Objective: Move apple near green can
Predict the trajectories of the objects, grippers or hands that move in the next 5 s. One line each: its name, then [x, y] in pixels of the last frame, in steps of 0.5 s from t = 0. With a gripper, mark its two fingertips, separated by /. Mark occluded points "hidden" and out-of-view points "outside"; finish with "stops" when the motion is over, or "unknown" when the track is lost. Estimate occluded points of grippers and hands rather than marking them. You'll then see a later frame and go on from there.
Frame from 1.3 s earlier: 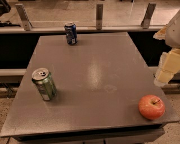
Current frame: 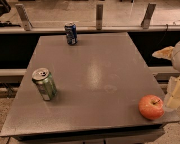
red apple: [152, 107] [152, 107] [152, 107] [152, 107] [152, 108] [141, 95] [124, 88] [103, 83] [88, 81] [76, 82] [69, 84]
robot gripper: [153, 55]/[166, 109] [149, 70]/[167, 125] [147, 78]/[167, 133] [145, 86]/[162, 132] [145, 95]/[154, 121] [136, 84]/[142, 109] [120, 77]/[124, 101] [101, 72]/[104, 95] [86, 71]/[88, 92] [75, 73]/[76, 94] [69, 75]/[70, 95]

